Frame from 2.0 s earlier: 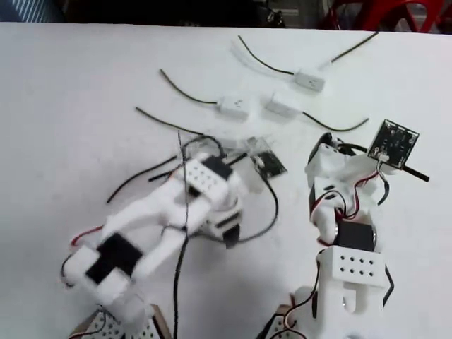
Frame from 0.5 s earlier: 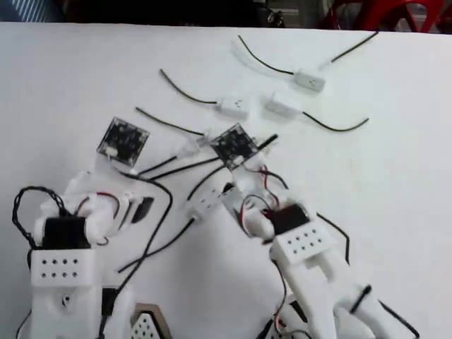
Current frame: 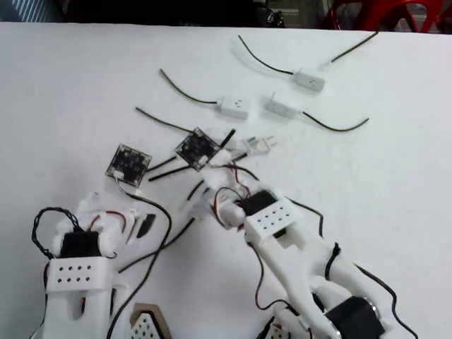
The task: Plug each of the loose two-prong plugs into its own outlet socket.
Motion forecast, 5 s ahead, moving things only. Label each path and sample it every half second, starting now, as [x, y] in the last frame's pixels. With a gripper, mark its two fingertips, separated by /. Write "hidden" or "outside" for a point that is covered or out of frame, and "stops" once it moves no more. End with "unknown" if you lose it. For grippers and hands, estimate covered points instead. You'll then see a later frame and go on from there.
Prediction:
white outlet socket with black cord: [206, 202] [206, 203] [206, 203] [227, 139] [239, 75] [248, 70] [252, 78] stops
white two-prong plug with black cord: [258, 146] [258, 146] [258, 146] [258, 146] [258, 146] [258, 146] [258, 146] [258, 146] [255, 150] [258, 153] [254, 179]
right gripper: [206, 193]/[217, 190] [207, 194]/[218, 191] [208, 195]/[219, 192] [232, 129]/[244, 127] [246, 65]/[258, 64] [251, 59]/[266, 59] [245, 80]/[269, 77] [237, 107]/[265, 107] [238, 136]/[261, 137] [248, 153]/[263, 149] [248, 183]/[256, 175]

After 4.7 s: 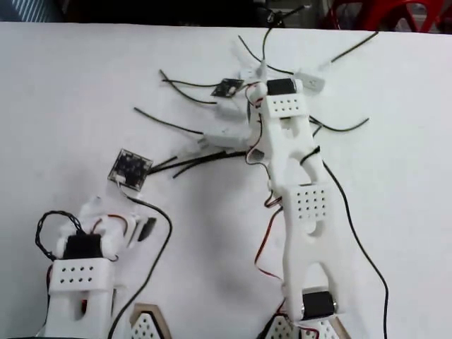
white two-prong plug with black cord: [262, 153] [249, 197] [233, 231] [227, 231] [234, 227] [242, 221] [249, 215] hidden hidden [267, 220] [268, 214]
right gripper: [254, 157]/[264, 150] [244, 200]/[251, 192] [232, 234]/[237, 224] [225, 236]/[232, 225] [231, 234]/[237, 222] [237, 226]/[245, 216] [243, 218]/[254, 210] [252, 216]/[265, 208] [257, 217]/[270, 209] [258, 220]/[271, 212] [260, 217]/[273, 208]

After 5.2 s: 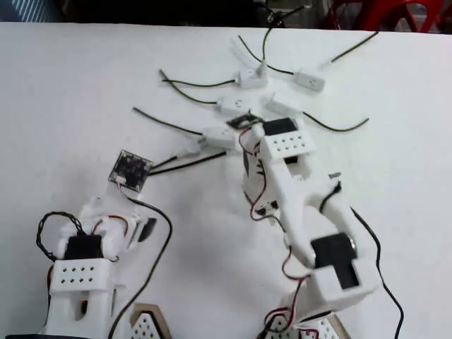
white two-prong plug with black cord: [269, 210] [244, 194] [223, 211] [223, 210] [251, 183] [272, 169] stops
left gripper: [142, 220]/[156, 219] [132, 180]/[151, 176] [164, 170]/[194, 173] [182, 174]/[218, 183] [176, 153]/[206, 158] [181, 127]/[197, 133] [191, 109]/[203, 116] [194, 103]/[205, 111] [198, 94]/[208, 101] [200, 93]/[208, 98] [198, 96]/[207, 102]
right gripper: [261, 213]/[275, 205] [238, 196]/[251, 191] [216, 209]/[229, 206] [213, 208]/[225, 204] [240, 179]/[253, 177] [264, 163]/[276, 165] stops

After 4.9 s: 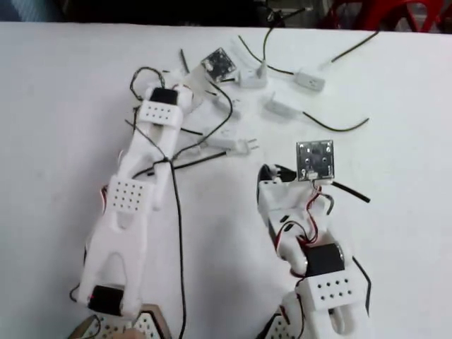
white outlet socket with black cord: [220, 138] [220, 138] [220, 138] [220, 138] [222, 138] [221, 134] [222, 130] [222, 126] [226, 128] [230, 133] [231, 129]
left gripper: [200, 93]/[208, 97] [192, 106]/[201, 122] [196, 126]/[201, 151] [202, 132]/[204, 157] [206, 130]/[208, 147] [205, 124]/[208, 140] [207, 122]/[211, 140] [211, 123]/[217, 143] [215, 125]/[221, 144] [220, 128]/[224, 145] [221, 125]/[226, 141]

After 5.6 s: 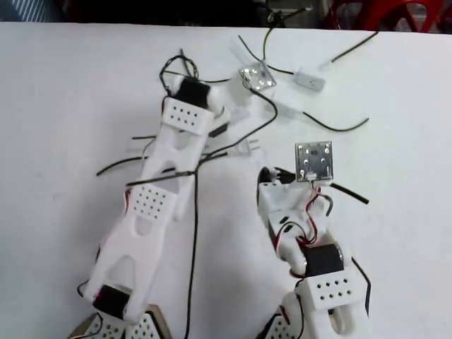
white outlet socket with black cord: [230, 120] [226, 110] [199, 149] [185, 198] [196, 203] [201, 203] [201, 189] [189, 177] [203, 181] [198, 195] [198, 195]
left gripper: [220, 117]/[225, 131] [213, 105]/[220, 121] [184, 150]/[189, 168] [183, 205]/[194, 225] [197, 206]/[207, 227] [205, 202]/[214, 224] [207, 184]/[214, 205] [195, 169]/[200, 193] [207, 176]/[212, 195] [209, 187]/[215, 211] [196, 160]/[201, 184]

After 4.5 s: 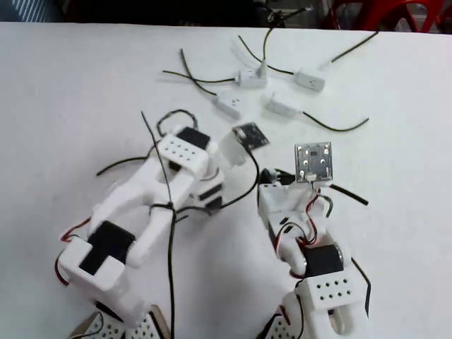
white two-prong plug with black cord: [273, 175] [273, 175] [261, 184] [227, 196] hidden hidden hidden hidden hidden hidden [211, 105]
white outlet socket with black cord: [198, 195] [198, 195] [198, 195] [198, 195] [198, 195] [198, 195] [198, 195] [198, 196] [198, 196] [198, 180] [196, 113]
left gripper: [209, 187]/[215, 211] [196, 160]/[201, 184] [158, 160]/[169, 162] [114, 190]/[122, 189] [115, 195]/[123, 194] [116, 199]/[124, 199] [117, 204]/[124, 204] stops
right gripper: [265, 169]/[277, 171] [264, 170]/[276, 172] [251, 180]/[263, 179] [215, 196]/[228, 191] [210, 193]/[222, 189] [205, 190]/[217, 186] [200, 187]/[211, 183] [199, 190]/[211, 185] [199, 191]/[210, 186] [200, 174]/[211, 169] [202, 105]/[214, 101]

